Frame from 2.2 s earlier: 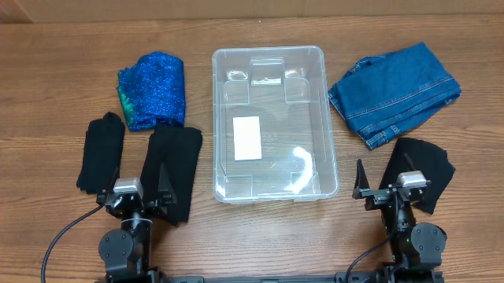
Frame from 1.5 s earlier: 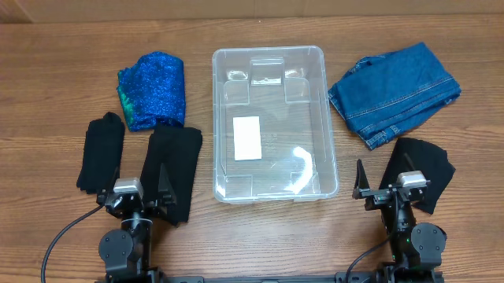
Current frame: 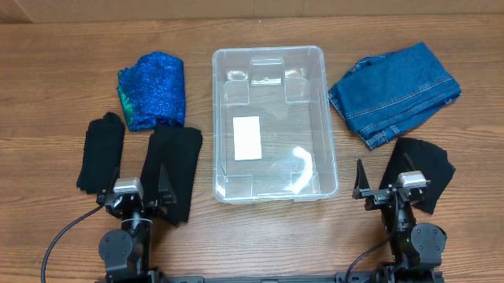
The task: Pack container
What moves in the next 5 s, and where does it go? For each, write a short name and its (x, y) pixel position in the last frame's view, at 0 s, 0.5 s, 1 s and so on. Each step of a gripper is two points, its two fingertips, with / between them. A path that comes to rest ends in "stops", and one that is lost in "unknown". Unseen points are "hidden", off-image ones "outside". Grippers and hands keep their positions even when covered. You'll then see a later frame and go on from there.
folded blue jeans: (394, 94) (394, 94) (394, 94) (394, 94) (394, 94) (394, 94) (394, 94) (394, 94) (393, 94) (390, 92) (381, 84)
robot's left gripper: (119, 170)/(162, 166) (120, 171)/(162, 166) (99, 146)/(146, 138) (96, 137)/(143, 125) (95, 137)/(142, 125) stops
robot's right gripper: (359, 162)/(403, 156) (366, 157)/(408, 155) (387, 87)/(432, 93) (395, 55)/(441, 64) (444, 81)/(466, 108) (424, 101)/(440, 129) (423, 107)/(439, 134) (417, 105)/(429, 132) (416, 103)/(426, 130) (404, 88)/(413, 114) (396, 93)/(400, 105)

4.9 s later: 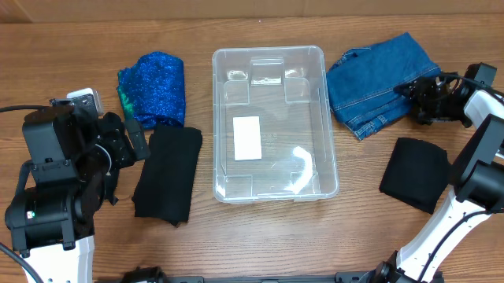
folded blue jeans: (381, 84) (381, 84) (379, 76) (397, 51) (385, 39) (312, 70) (282, 99) (270, 116) (269, 124) (273, 128) (274, 129)
robot's right gripper: (395, 90)/(401, 106) (396, 95)/(399, 102) (398, 83)/(399, 87) (419, 38)/(421, 41) (428, 14)/(429, 16) (344, 48)/(346, 48) (299, 90)/(302, 89) (267, 102)/(270, 101) (271, 107)/(274, 107) (305, 105)/(326, 99) (296, 99)/(296, 99)

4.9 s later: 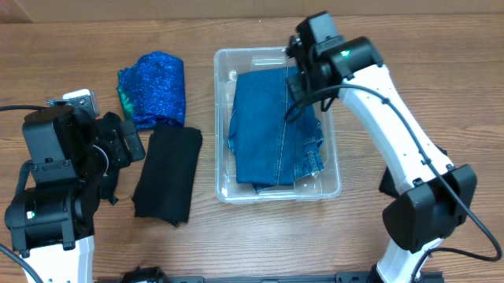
square black folded cloth: (417, 174) (417, 174) (417, 174) (417, 174) (417, 174) (417, 174) (417, 174) (417, 174) (413, 172) (409, 171) (413, 146)
robot's right gripper: (302, 94)/(302, 94) (295, 128)/(296, 128) (297, 111)/(300, 110) (428, 51)/(471, 76) (483, 128)/outside (440, 166)/(458, 198) (429, 174)/(447, 205) (426, 171)/(442, 200) (423, 168)/(434, 193) (416, 174)/(421, 188) (415, 180)/(415, 182)

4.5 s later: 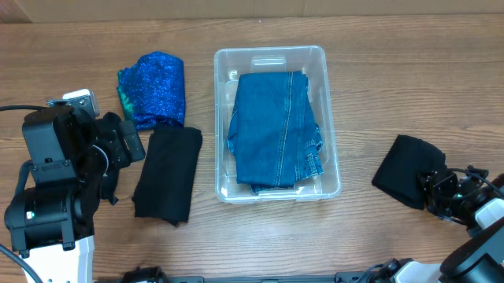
square black folded cloth: (409, 171) (413, 146) (417, 121) (334, 66) (274, 66) (253, 79) (252, 86) (254, 90) stops
robot's right gripper: (416, 174)/(421, 188) (415, 180)/(415, 182) (424, 134)/(425, 136) (347, 52)/(348, 52) (271, 66)/(273, 66) (254, 79)/(255, 80) (247, 84)/(260, 90) (255, 75)/(287, 80) (266, 71)/(266, 71) (260, 108)/(260, 108) (268, 69)/(282, 66)

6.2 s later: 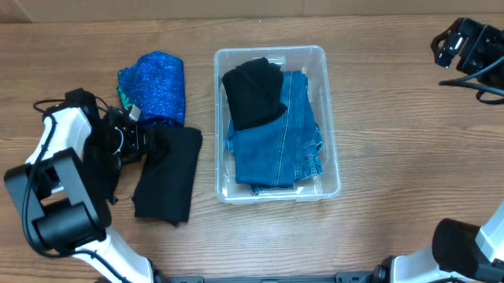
large black folded cloth: (169, 174) (169, 174) (170, 176) (169, 168) (220, 123) (246, 128) (262, 144) (277, 160) (278, 159) (278, 160) (277, 164)
robot's left gripper: (143, 160)/(168, 147) (151, 165)/(175, 153) (166, 166)/(170, 164) (166, 159)/(170, 156) (205, 99)/(210, 101) (277, 126)/(281, 131) (281, 144)/(285, 148) (277, 142)/(299, 160) (284, 114)/(297, 123) (303, 165)/(304, 166) (300, 191)/(300, 191)

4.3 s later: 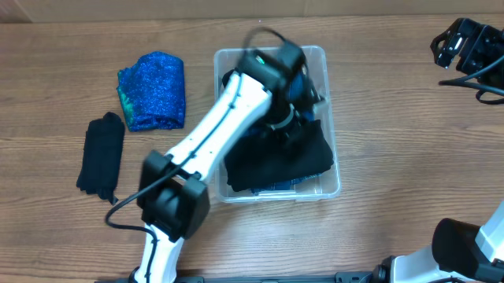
narrow black folded cloth: (102, 156) (102, 156) (102, 156) (102, 156) (102, 156) (102, 156) (102, 156) (109, 155) (118, 154) (120, 149) (113, 127)
robot's left gripper: (300, 148)/(302, 150) (299, 184)/(299, 184) (293, 162)/(296, 164) (155, 85)/(199, 88) (10, 141)/(56, 111) (45, 154)/(74, 129) (79, 165)/(101, 144) (83, 162)/(104, 143) (114, 162)/(123, 152) (123, 159)/(125, 157) (113, 131)/(115, 129)

